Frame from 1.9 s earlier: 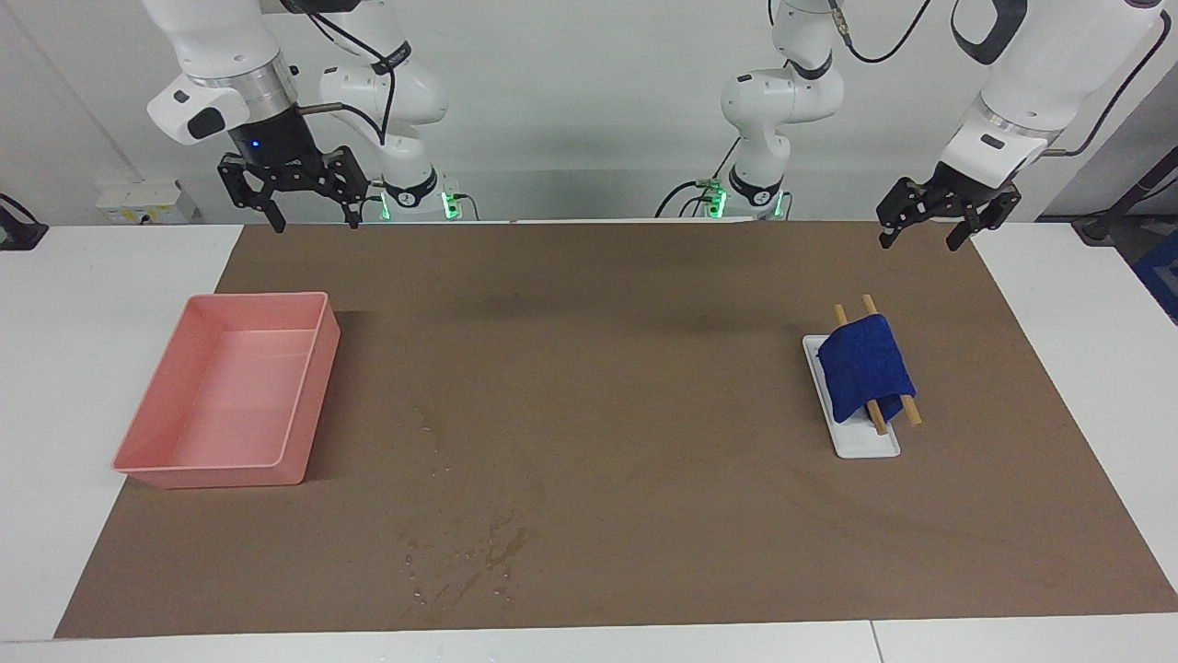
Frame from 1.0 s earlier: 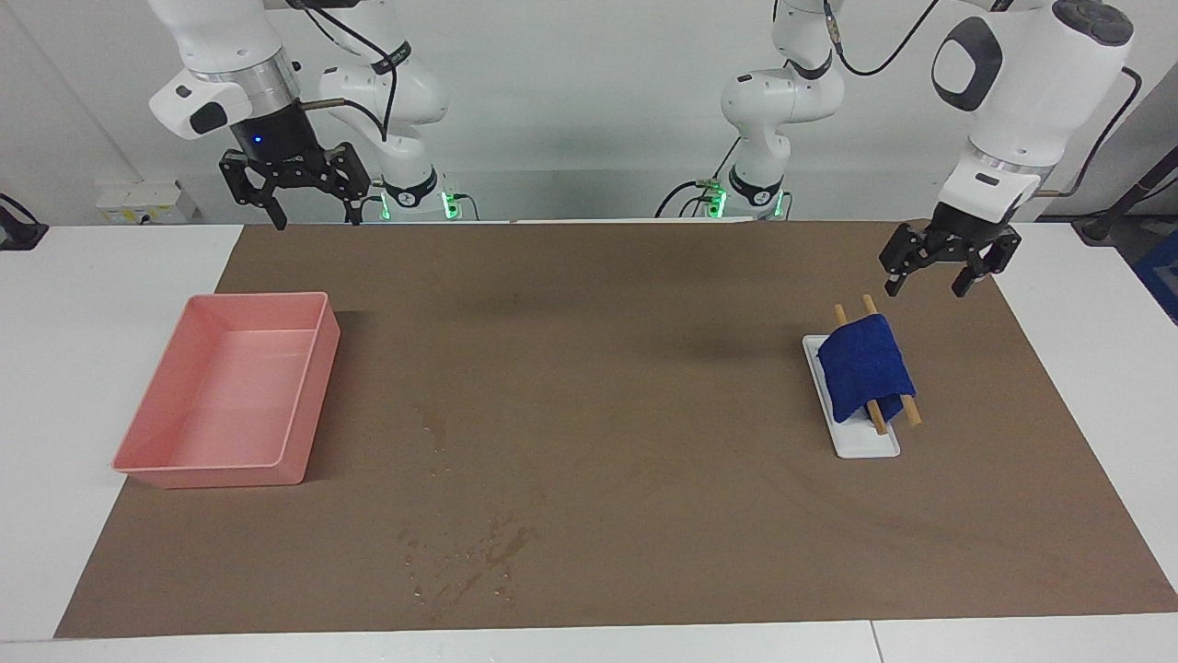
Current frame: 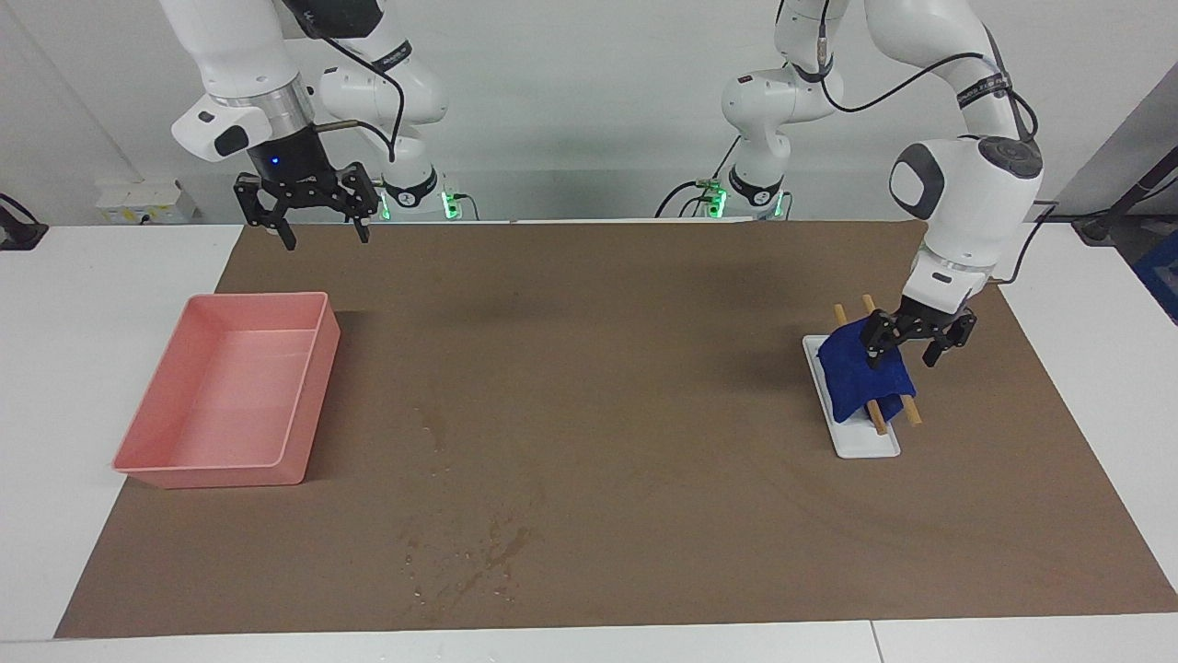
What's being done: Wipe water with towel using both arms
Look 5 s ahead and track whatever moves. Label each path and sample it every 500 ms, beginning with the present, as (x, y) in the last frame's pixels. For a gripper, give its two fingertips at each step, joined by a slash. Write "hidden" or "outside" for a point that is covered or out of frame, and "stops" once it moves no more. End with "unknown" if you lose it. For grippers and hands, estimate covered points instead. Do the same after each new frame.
blue towel: (865, 367) (865, 367) (865, 367) (865, 367) (867, 368) (870, 368) (823, 354) (679, 326) (607, 331) (590, 331) (586, 321)
robot's left gripper: (876, 369)/(923, 365) (883, 373)/(913, 370) (891, 373)/(912, 371) (889, 373)/(922, 369) (901, 374)/(914, 372) (907, 369)/(911, 369) (872, 332)/(875, 331) (708, 306)/(708, 304) (628, 298)/(627, 295) (588, 286)/(587, 283) (572, 279)/(570, 276)
robot's right gripper: (292, 250)/(360, 243) (342, 244)/(395, 247) (409, 233)/(443, 244) (452, 234)/(477, 250) (451, 235)/(476, 251) (451, 235)/(476, 252) (454, 237)/(478, 254) (506, 233)/(521, 253) (532, 243)/(535, 272) (567, 275)/(571, 306) (566, 290)/(570, 306)

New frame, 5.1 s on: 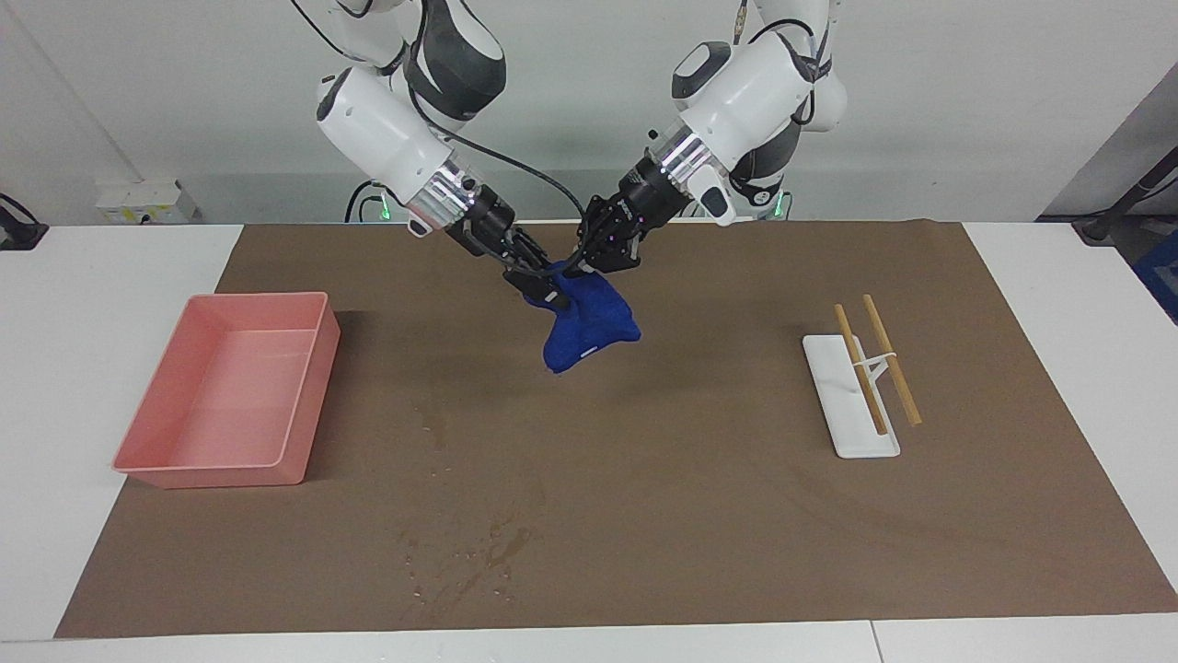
blue towel: (585, 319) (580, 317) (574, 306) (476, 314) (436, 347) (436, 384) (432, 431) (431, 457) (417, 468) (368, 419) (258, 346)
robot's left gripper: (570, 278)/(569, 275) (570, 275)/(568, 272) (604, 293)/(599, 272) (722, 332)/(743, 316) (826, 305)/(884, 302) (850, 242)/(911, 242) (865, 239)/(926, 238) stops
robot's right gripper: (567, 294)/(569, 305) (568, 298)/(569, 302) (568, 287)/(573, 291) (478, 297)/(486, 297) (426, 344)/(435, 344) (425, 396)/(434, 396) (419, 444)/(429, 442) (417, 481)/(427, 480) (402, 475)/(413, 473) (322, 369)/(334, 367) (205, 285)/(219, 283)

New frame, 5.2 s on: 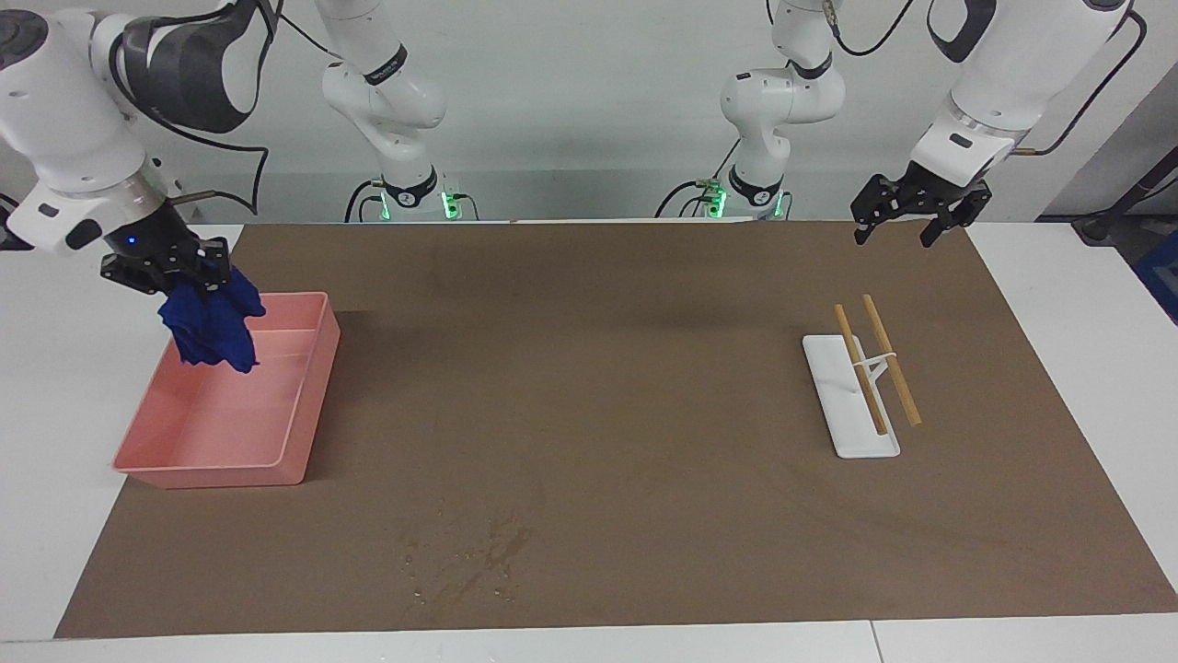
blue towel: (213, 320) (227, 351) (265, 398) stops
robot's right gripper: (192, 304)/(206, 301) (206, 337)/(220, 334) (166, 332)/(226, 319) (169, 266)/(247, 256) (212, 242)/(288, 236) (230, 241)/(305, 236) (259, 238)/(331, 229) (257, 245)/(331, 236) stops

